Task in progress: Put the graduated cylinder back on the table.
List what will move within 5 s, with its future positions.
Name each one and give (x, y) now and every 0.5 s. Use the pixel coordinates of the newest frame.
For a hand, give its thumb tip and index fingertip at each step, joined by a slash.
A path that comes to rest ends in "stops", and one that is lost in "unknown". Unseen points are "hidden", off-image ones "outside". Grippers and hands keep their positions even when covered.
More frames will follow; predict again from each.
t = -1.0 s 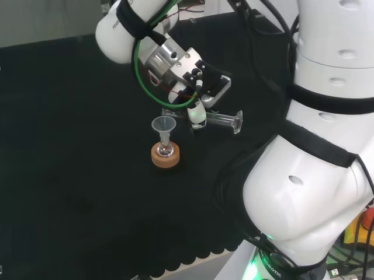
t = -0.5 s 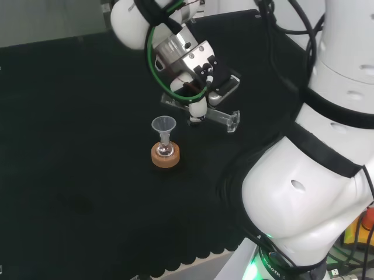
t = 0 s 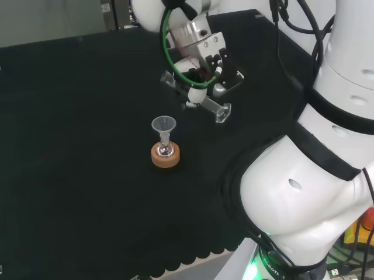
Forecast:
clear graduated cylinder: (196, 96) (210, 76) (209, 71) (194, 68) (191, 69) (187, 71) (185, 74) stops
five-fingered robot hand: (185, 107)/(178, 92) (199, 86)/(192, 69) (197, 77)/(194, 61) (183, 72)/(182, 57) (181, 72)/(181, 58) (177, 74)/(178, 60) (176, 76)/(176, 62) (175, 77)/(176, 64) (177, 73)/(177, 58) (180, 64)/(179, 47) (182, 56)/(180, 36)

